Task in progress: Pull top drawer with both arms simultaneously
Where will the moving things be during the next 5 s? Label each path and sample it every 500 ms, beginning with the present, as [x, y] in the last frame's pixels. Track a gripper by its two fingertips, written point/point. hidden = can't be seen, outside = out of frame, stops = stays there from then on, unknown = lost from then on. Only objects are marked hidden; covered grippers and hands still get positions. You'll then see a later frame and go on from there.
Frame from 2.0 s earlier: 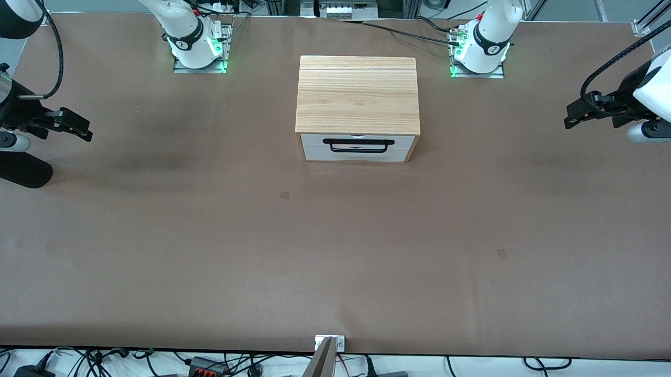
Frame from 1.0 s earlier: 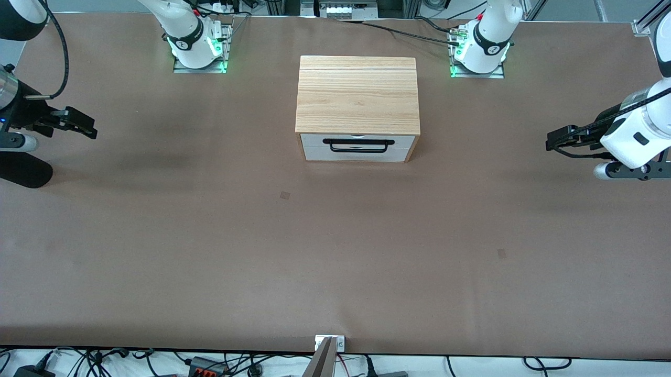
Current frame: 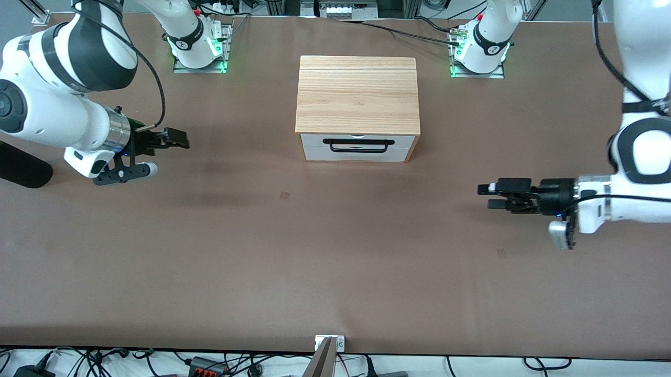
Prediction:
robot's left gripper: [476, 190]/[485, 204] [439, 188]/[436, 206] [402, 173]/[396, 192] [393, 159]/[385, 175] [386, 153]/[381, 162] [381, 144]/[376, 152] [379, 143]/[376, 147] [378, 144]/[376, 147] [378, 147]/[376, 149] stops
robot's right gripper: [154, 152]/[186, 145] [205, 158]/[226, 149] [252, 169]/[258, 156] [294, 171]/[294, 158] [319, 160]/[319, 146] [329, 154]/[329, 141] [333, 151]/[333, 138] [336, 149]/[337, 141] [336, 149]/[337, 142] [337, 148]/[337, 146] [338, 152]/[338, 149]

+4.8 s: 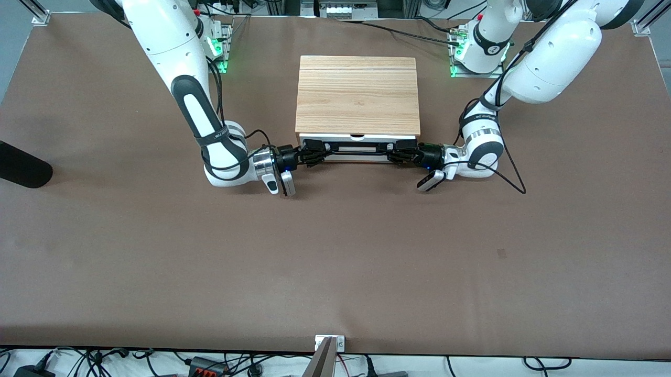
wooden drawer with white front and black handle: [358, 112] [358, 122] [358, 135] [358, 143] [358, 148] stops
robot's left gripper: [378, 148]/[376, 150] [379, 158]/[377, 161] [380, 175]/[378, 178] [380, 181]/[379, 183] [384, 185]/[378, 191] [403, 199]/[394, 210] [418, 205]/[411, 220] [462, 215]/[466, 234] [514, 205]/[531, 226] [565, 170]/[593, 189] [601, 144]/[643, 146]
robot's right gripper: [337, 149]/[337, 146] [338, 160]/[338, 157] [338, 177]/[339, 175] [339, 183]/[339, 180] [334, 195]/[335, 183] [335, 195]/[335, 181] [320, 207]/[323, 190] [282, 211]/[292, 193] [203, 201]/[217, 185] [188, 203]/[205, 193] [167, 195]/[196, 190]

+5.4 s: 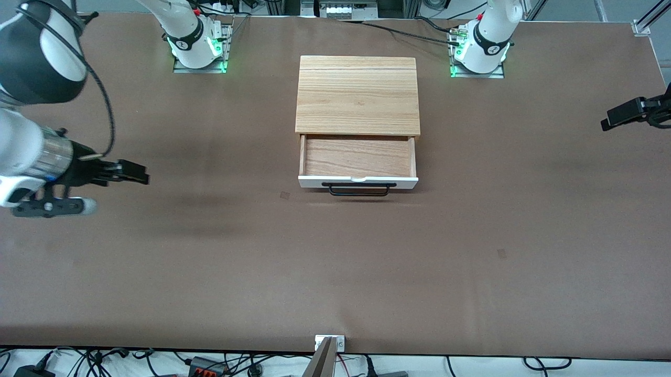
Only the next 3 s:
robot's left gripper: [603, 127]/[646, 122] [585, 115]/[627, 111] [575, 116]/[616, 113] stops
robot's right gripper: [108, 182]/[145, 180] [38, 168]/[77, 173] [30, 157]/[71, 161] [42, 138]/[82, 141] [44, 136]/[84, 139] [48, 137]/[89, 139] [50, 136]/[91, 137]

